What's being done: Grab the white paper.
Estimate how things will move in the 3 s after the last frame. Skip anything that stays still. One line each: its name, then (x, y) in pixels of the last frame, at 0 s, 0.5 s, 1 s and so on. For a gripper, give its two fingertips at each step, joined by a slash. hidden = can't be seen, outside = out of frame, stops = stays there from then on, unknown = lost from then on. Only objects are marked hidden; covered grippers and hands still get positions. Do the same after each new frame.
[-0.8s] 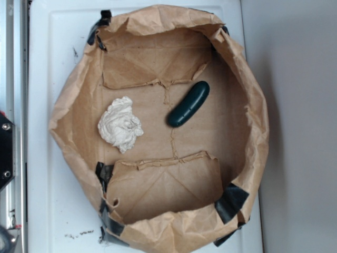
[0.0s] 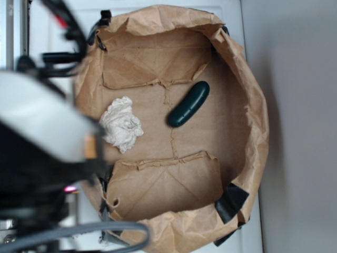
black robot gripper: (39, 90)/(42, 203) (68, 92)/(68, 201) (153, 100)/(154, 184) (135, 95)/(135, 171) (121, 95)/(122, 159) (125, 115)/(126, 138) (129, 116)/(129, 131)

